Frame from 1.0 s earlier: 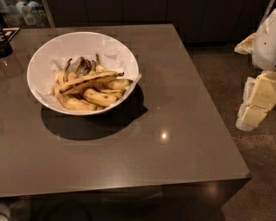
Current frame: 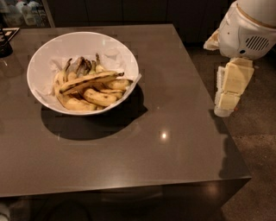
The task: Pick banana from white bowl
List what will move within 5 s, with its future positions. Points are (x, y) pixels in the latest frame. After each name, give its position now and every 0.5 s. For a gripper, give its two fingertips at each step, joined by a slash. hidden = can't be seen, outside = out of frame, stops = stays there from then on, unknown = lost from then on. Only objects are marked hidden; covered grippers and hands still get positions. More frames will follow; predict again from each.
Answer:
robot gripper: (222, 114)/(204, 47) (211, 109)/(195, 44) (183, 92)/(168, 35) (168, 84)/(152, 28) (149, 79)/(137, 23) (124, 83)/(116, 32) (117, 90)/(111, 41) (110, 92)/(105, 45) (105, 90)/(100, 47) (102, 86)/(98, 48) (100, 82)/(98, 50)

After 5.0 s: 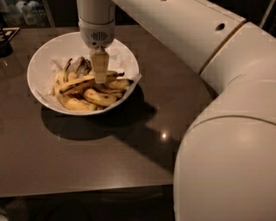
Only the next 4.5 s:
dark-streaked yellow banana: (91, 81) (91, 81) (91, 81) (91, 81) (91, 79) (91, 76) (92, 74) (96, 71) (102, 71) (108, 75)
robot gripper: (100, 82)/(98, 50) (100, 83)/(99, 53) (101, 87)/(100, 59) (102, 86)/(100, 68) (102, 82)/(100, 70) (102, 79)/(100, 69) (104, 77)/(102, 66) (108, 75)/(105, 64) (113, 76)/(111, 63) (120, 82)/(118, 67)

